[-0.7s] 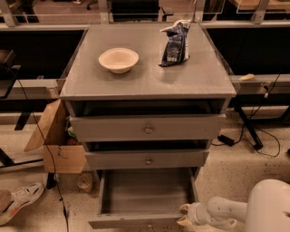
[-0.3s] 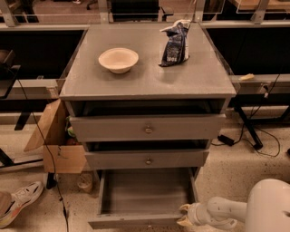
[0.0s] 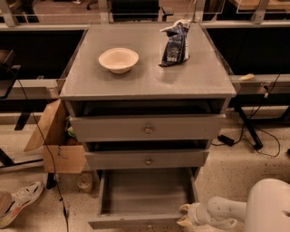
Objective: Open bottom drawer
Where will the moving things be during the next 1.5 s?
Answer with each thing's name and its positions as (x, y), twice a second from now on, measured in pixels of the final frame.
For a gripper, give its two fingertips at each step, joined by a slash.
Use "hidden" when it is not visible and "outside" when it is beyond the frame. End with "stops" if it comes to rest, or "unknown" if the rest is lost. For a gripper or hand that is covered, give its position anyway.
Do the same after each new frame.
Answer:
white robot gripper with yellow fingers: (180, 208)/(177, 222) (180, 209)/(177, 223) (182, 208)/(179, 226) (184, 205)/(182, 230)

